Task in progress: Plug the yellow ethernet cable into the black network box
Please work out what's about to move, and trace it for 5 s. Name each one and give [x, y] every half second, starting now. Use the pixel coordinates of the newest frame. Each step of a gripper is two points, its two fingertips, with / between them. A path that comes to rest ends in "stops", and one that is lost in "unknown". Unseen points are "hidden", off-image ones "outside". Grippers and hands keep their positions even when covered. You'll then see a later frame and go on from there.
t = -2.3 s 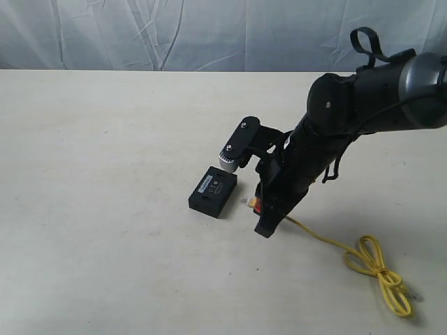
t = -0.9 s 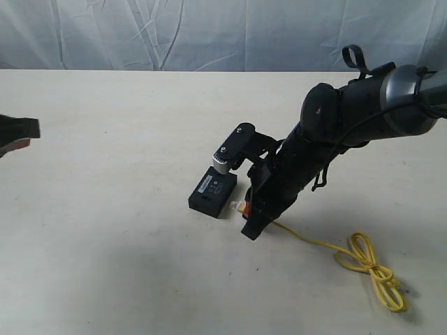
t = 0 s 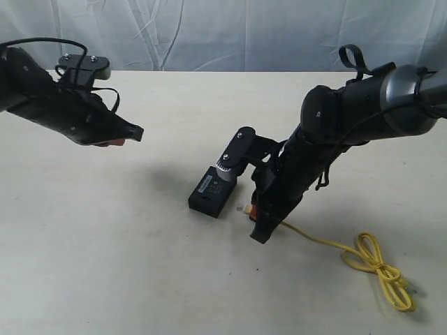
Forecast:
yellow ethernet cable: [363, 262] [357, 260] [352, 258] [349, 257] [351, 256] [352, 254] [353, 251] [353, 251] [355, 253] [346, 248] [345, 247]
robot's left gripper: [141, 140]/[142, 140] [189, 159]/[189, 159] [195, 165]/[195, 165] [212, 176]/[213, 176] [209, 178]/[209, 179] [205, 180]/[205, 181] [191, 171]/[191, 172] [209, 179]/[209, 179] [216, 185]/[216, 185] stops
robot's right gripper: [254, 220]/[257, 214] [248, 218]/[251, 211] [244, 220]/[246, 213] [240, 221]/[242, 215] [243, 216]/[246, 209] [255, 204]/[258, 198] [254, 203]/[257, 197] [254, 203]/[257, 197] [255, 206]/[258, 200] [243, 212]/[245, 205] [242, 211]/[244, 205]

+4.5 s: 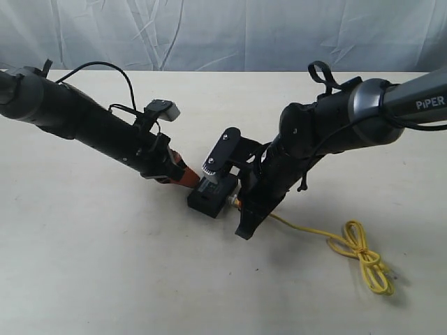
yellow ethernet cable: [346, 248] [345, 247] [346, 248] [346, 247] [346, 247] [342, 246] [339, 245] [337, 244] stops
robot's right gripper: [243, 212]/[245, 205] [242, 211]/[244, 205] [244, 211]/[247, 205] [246, 208]/[249, 202] [245, 208]/[248, 202] [237, 212]/[240, 206] [234, 212]/[238, 206] [233, 207]/[237, 201] [233, 204]/[237, 199] stops

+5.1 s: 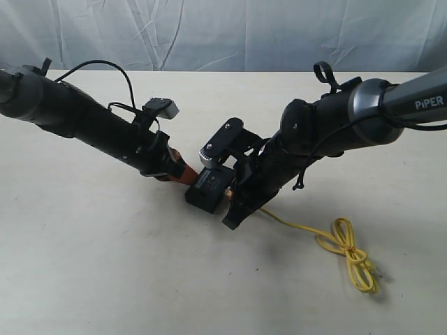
robot's left gripper: [217, 184]/[217, 184] [213, 182]/[213, 182] [211, 181]/[213, 182] [206, 176]/[217, 183] [187, 156]/[197, 159] [194, 147]/[194, 147] [167, 132]/[168, 132] [83, 72]/[83, 72] [60, 40]/[60, 40] [22, 71]/[23, 71] [22, 71]/[23, 71]
robot's right gripper: [233, 204]/[236, 198] [232, 202]/[236, 196] [228, 205]/[238, 190] [225, 209]/[241, 185] [235, 200]/[251, 178] [250, 182]/[250, 181] [248, 176]/[248, 176] [287, 142]/[288, 142] [372, 132]/[372, 132] [425, 146]/[426, 146] outside

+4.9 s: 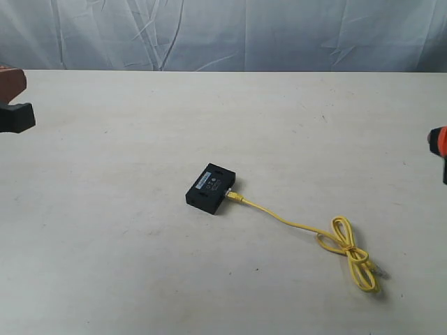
robot's left gripper: [22, 71]/[23, 71] [22, 71]/[23, 71] [22, 71]/[23, 71] [22, 71]/[23, 71] [22, 71]/[23, 71] [22, 71]/[23, 71] [22, 71]/[23, 71] outside outside outside outside
robot's right gripper: [436, 140]/[436, 139] outside outside outside outside outside stops

